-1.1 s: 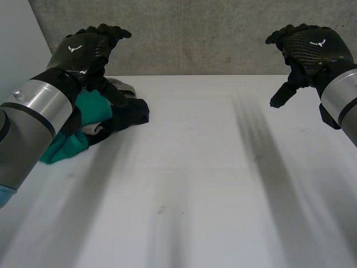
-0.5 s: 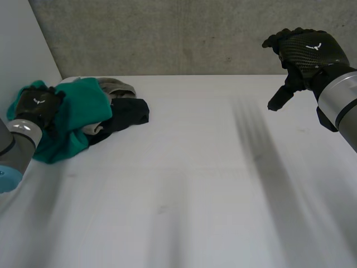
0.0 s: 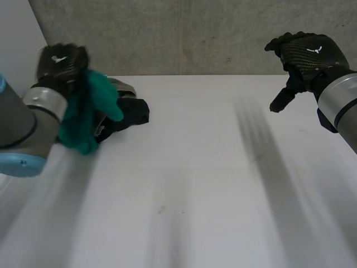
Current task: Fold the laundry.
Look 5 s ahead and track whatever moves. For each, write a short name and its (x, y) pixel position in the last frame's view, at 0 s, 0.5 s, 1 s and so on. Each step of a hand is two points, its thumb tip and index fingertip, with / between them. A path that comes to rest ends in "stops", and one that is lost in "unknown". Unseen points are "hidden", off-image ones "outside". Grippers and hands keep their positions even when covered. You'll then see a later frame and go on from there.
green towel: (84, 112) (187, 178) (187, 178) (187, 178) (206, 148) (190, 149) (186, 157) (184, 156) (185, 150) (190, 143) (199, 152)
left robot hand: (83, 89)/(86, 70) (161, 155)/(173, 100) (123, 175)/(143, 136) (136, 167)/(148, 141) (133, 117)/(143, 103) (129, 125)/(138, 110) (123, 131)/(130, 116) (123, 129)/(130, 114) (116, 121)/(122, 107) (113, 103)/(117, 90) (130, 94)/(134, 82)
right robot hand: (273, 109)/(267, 49) (272, 113)/(263, 53) (243, 197)/(218, 149) (229, 225)/(210, 176) (276, 116)/(266, 98) (260, 109)/(243, 76) (245, 174)/(232, 137) (228, 205)/(216, 177) (249, 175)/(239, 156) (291, 140)/(281, 119) (290, 143)/(282, 105)

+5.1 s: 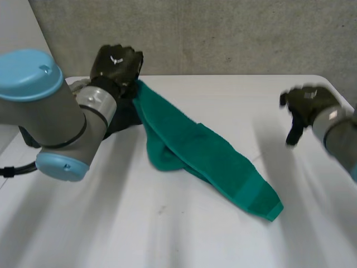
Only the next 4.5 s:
green towel: (201, 154) (192, 156) (188, 151) (183, 138) (184, 134) (187, 139) (191, 144) (196, 151) (202, 159) (208, 168)
left robot hand: (134, 92)/(138, 80) (131, 109)/(136, 96) (125, 111)/(129, 98) (119, 97)/(124, 84) (113, 108)/(120, 91) (105, 142)/(116, 116) (97, 175)/(111, 142) (98, 188)/(113, 154) (104, 186)/(118, 158) (110, 185)/(124, 161)
right robot hand: (290, 143)/(282, 103) (251, 224)/(236, 176) (266, 185)/(253, 157) (276, 116)/(269, 101) (283, 105)/(277, 92) (291, 132)/(284, 119) (298, 159)/(291, 146) (305, 171)/(296, 157) (311, 174)/(299, 159) (317, 177)/(303, 160)

